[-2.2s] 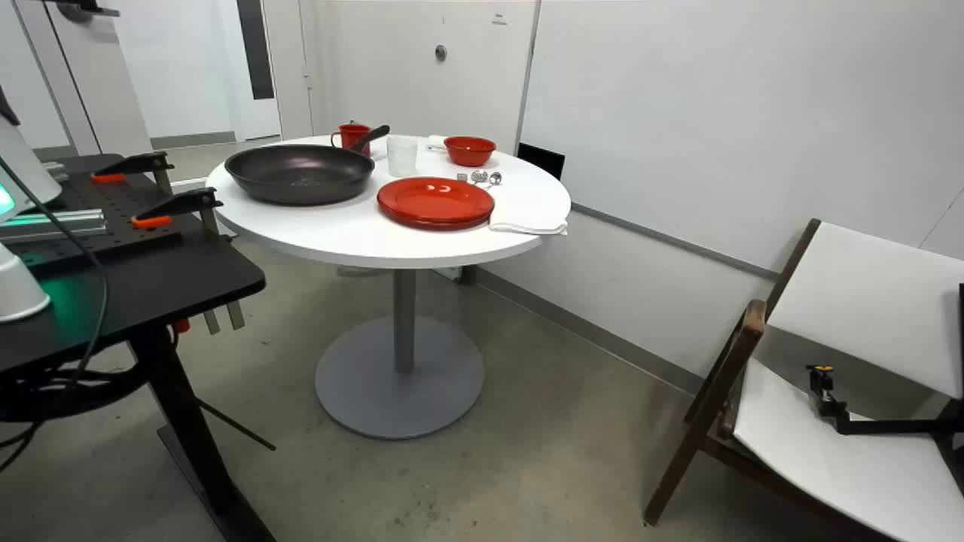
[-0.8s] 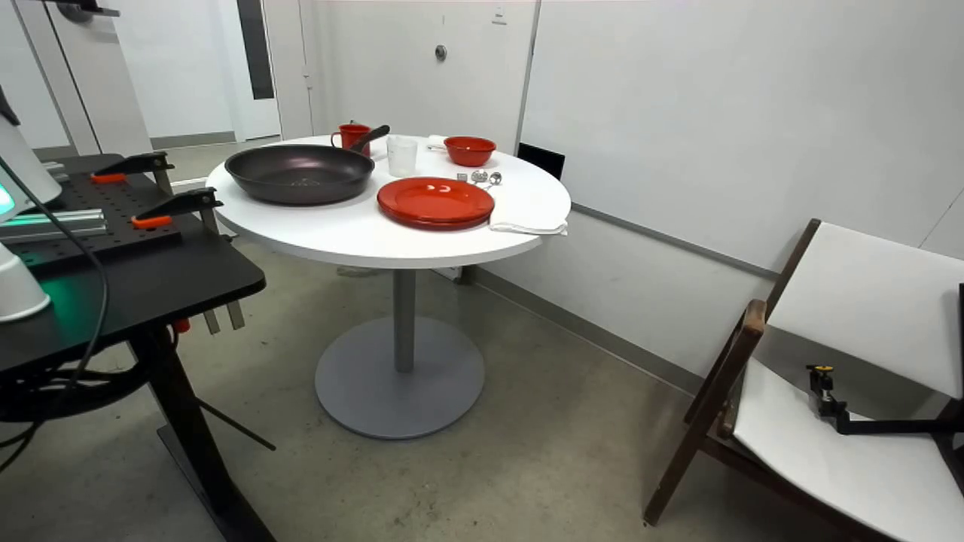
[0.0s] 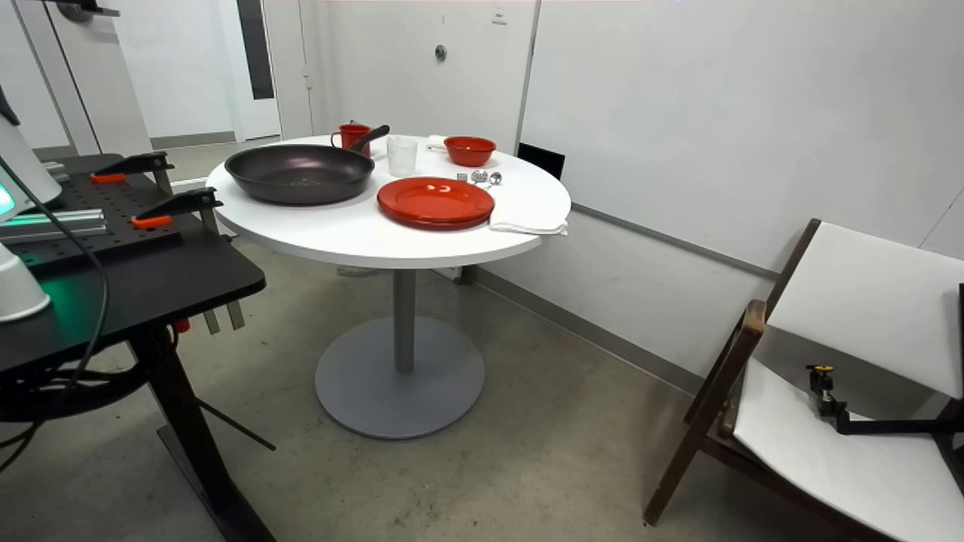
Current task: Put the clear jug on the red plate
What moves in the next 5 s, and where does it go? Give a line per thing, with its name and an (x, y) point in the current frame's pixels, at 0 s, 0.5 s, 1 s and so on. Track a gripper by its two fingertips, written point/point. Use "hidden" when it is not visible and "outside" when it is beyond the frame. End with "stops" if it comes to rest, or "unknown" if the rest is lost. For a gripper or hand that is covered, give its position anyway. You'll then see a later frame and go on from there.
gripper: outside outside outside outside outside outside outside outside (225, 8)/(214, 16) outside/(265, 7) outside

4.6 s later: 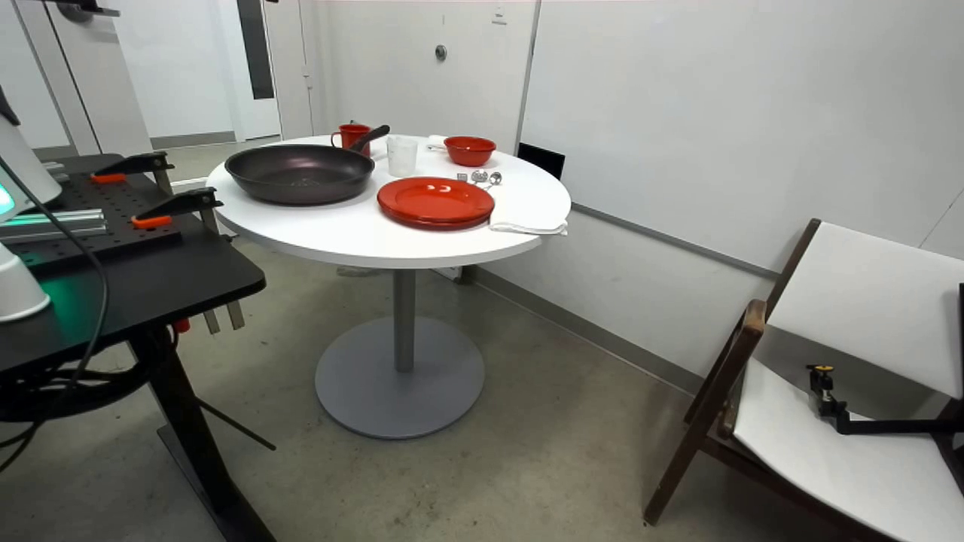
gripper: outside/(275, 3) outside outside (336, 9)/(312, 10) (348, 58)/(322, 59) (366, 92)/(340, 92) (397, 108)/(371, 112) (404, 111)/(379, 116) stops

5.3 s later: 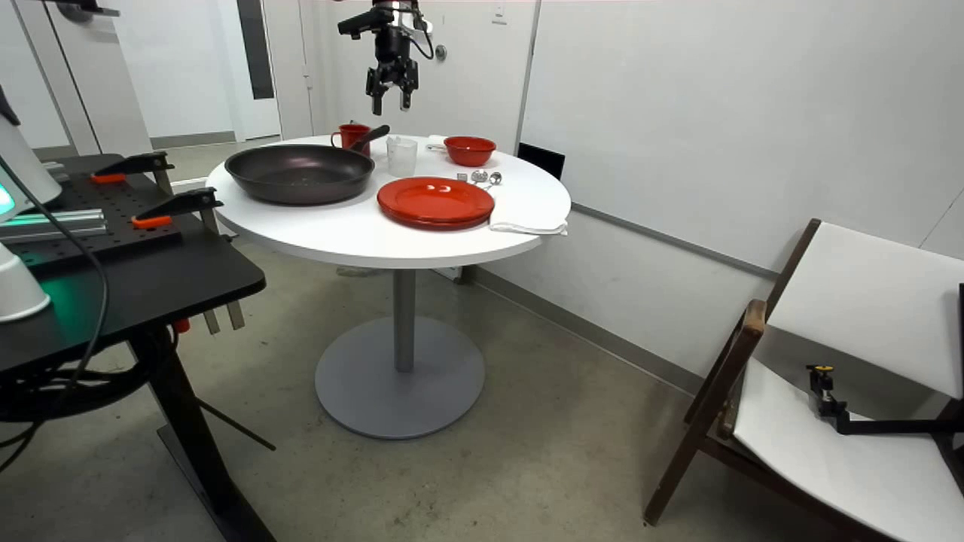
clear plastic jug: (402, 155) (402, 155) (402, 155) (402, 155) (402, 155) (403, 155) (407, 157) (411, 158) (417, 145) stops
gripper: (405, 111)/(379, 116) (410, 112)/(385, 116) (416, 131)/(392, 131) (424, 133)/(402, 132) (428, 144)/(407, 142) (427, 153)/(410, 151) (422, 158)/(418, 157) (421, 153)/(420, 153) (426, 142)/(425, 142) (431, 129)/(431, 129) (425, 136)/(424, 136)

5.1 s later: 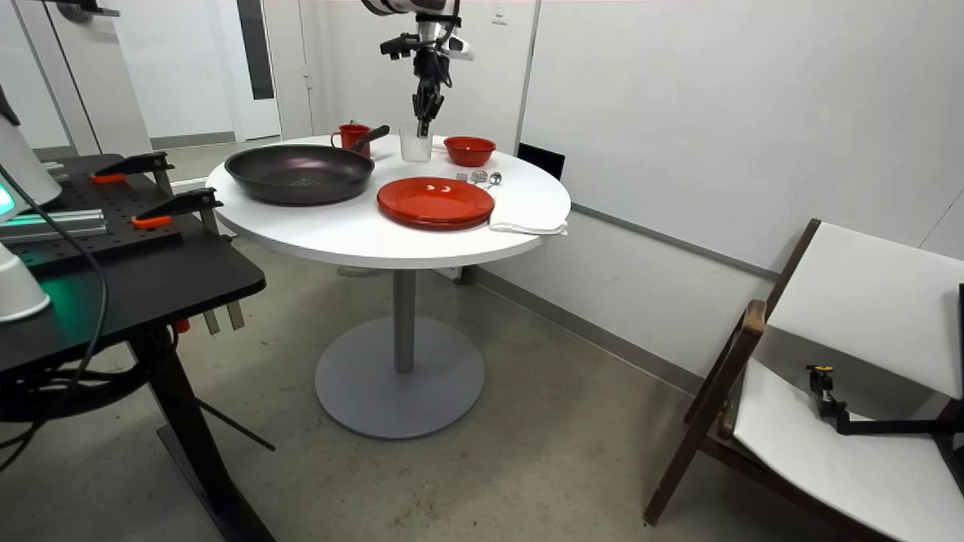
clear plastic jug: (416, 143) (405, 157) (397, 168) (396, 171) (400, 164) (403, 158) (405, 152) (401, 144) (406, 145) (412, 149) (418, 156)
gripper: (423, 139)/(422, 139) (409, 154)/(408, 154) (397, 166)/(397, 166) (391, 169)/(391, 169) (397, 164)/(397, 164) (399, 155)/(400, 155) (401, 151)/(401, 151) (399, 143)/(399, 143) (402, 143)/(402, 143) (413, 148)/(413, 148) (418, 154)/(418, 154)

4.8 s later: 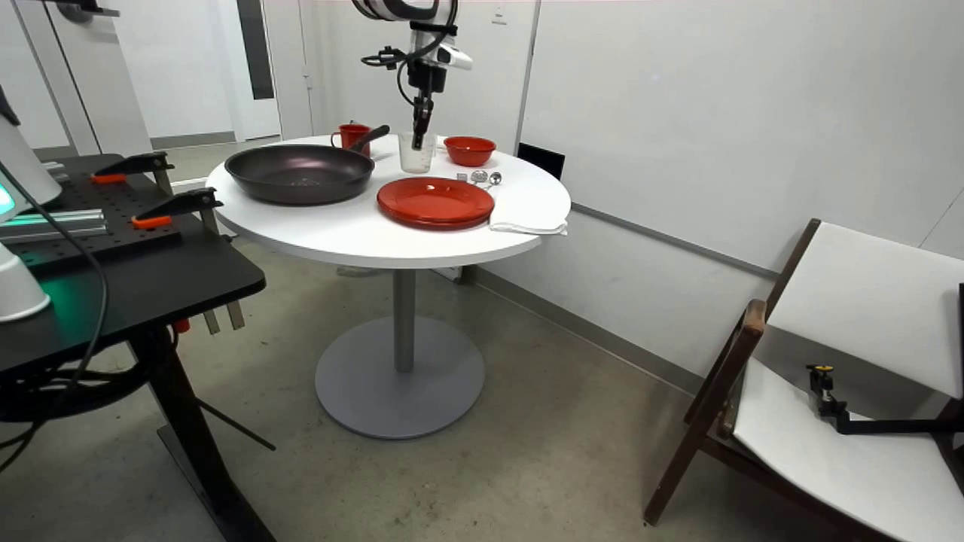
clear plastic jug: (417, 152) (419, 162) (419, 168) (419, 172) (419, 175) stops
gripper: (417, 151)/(417, 151) (419, 160)/(419, 160) (417, 168)/(417, 167) (416, 171)/(416, 171) (415, 176)/(415, 176) (415, 177)/(415, 176) (415, 177)/(415, 176) (415, 177)/(415, 176) (415, 176)/(418, 171) (418, 166)/(422, 158) (418, 147)/(416, 141)

